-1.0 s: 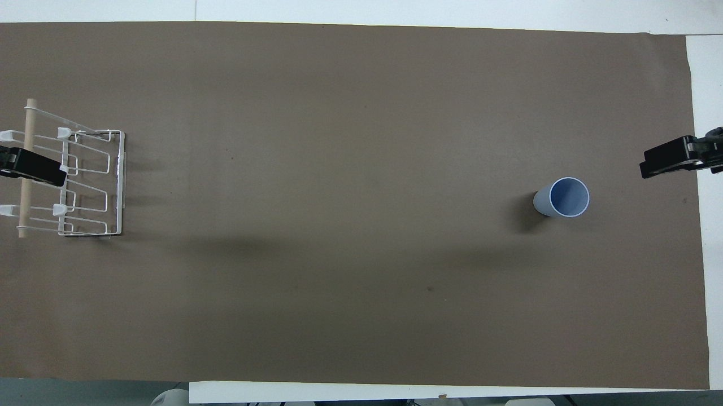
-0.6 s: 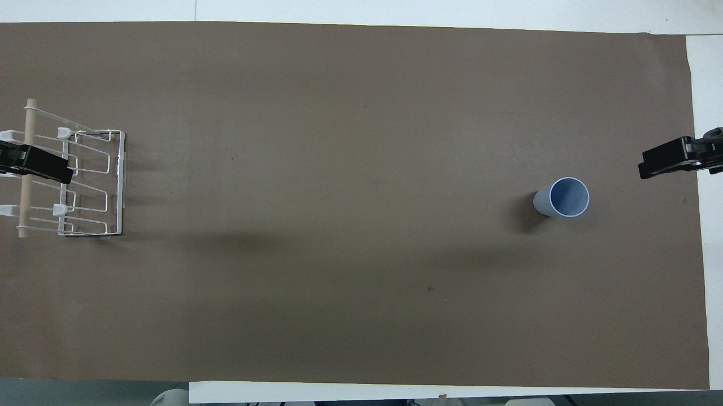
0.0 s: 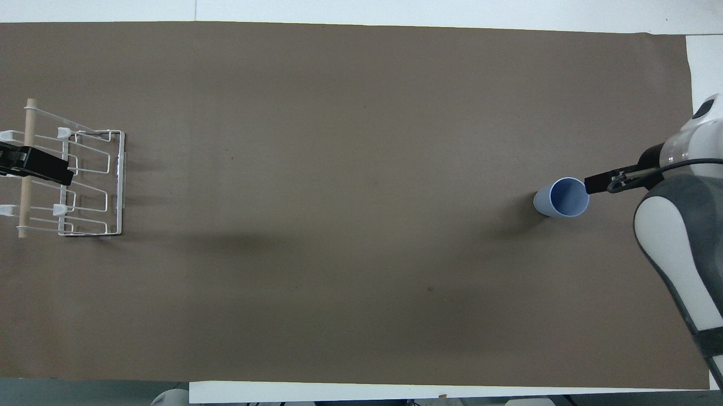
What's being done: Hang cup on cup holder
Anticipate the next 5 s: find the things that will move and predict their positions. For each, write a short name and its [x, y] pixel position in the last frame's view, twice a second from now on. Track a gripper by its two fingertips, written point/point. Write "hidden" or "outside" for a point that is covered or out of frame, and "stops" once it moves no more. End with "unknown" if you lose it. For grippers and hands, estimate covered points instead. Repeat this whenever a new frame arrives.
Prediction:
blue plastic cup: [561, 197] [561, 197] [561, 197] [564, 200] [511, 185] [409, 178] [306, 184] [281, 188] [266, 188] [228, 185] [127, 176]
robot's left gripper: [66, 177]/[6, 169] [75, 181]/[16, 172] [88, 183]/[29, 179] [88, 182]/[27, 189] [108, 165]/[61, 203] [163, 155]/[136, 211] [226, 151]/[223, 214] [252, 156]/[251, 217] [276, 173]/[276, 216] [224, 171]/[224, 211] [98, 147]/[91, 187]
robot's right gripper: [636, 179]/[588, 187] [613, 192]/[570, 202] [584, 198]/[563, 203] [576, 202]/[574, 203] [518, 188]/[516, 189] [419, 188]/[418, 188] [308, 197]/[306, 196] [291, 201]/[290, 200] [289, 201]/[288, 200] [323, 184]/[304, 165] [481, 141]/[451, 123]

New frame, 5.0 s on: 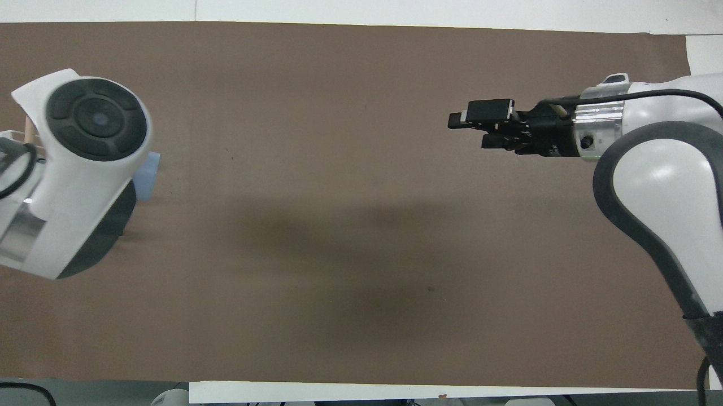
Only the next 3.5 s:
blue plastic cup: [124, 176] [3, 107] [24, 111] [46, 121] [79, 142] stops
robot's left gripper: [96, 146]/[88, 186] outside [2, 91]/outside [36, 106]/[30, 142] [55, 100]/[43, 143] [7, 83]/outside [32, 115]/outside [54, 163]/outside
robot's right gripper: [485, 141]/[454, 123] [627, 156]/[574, 155] [709, 175]/[646, 178] [710, 180]/[646, 183] stops

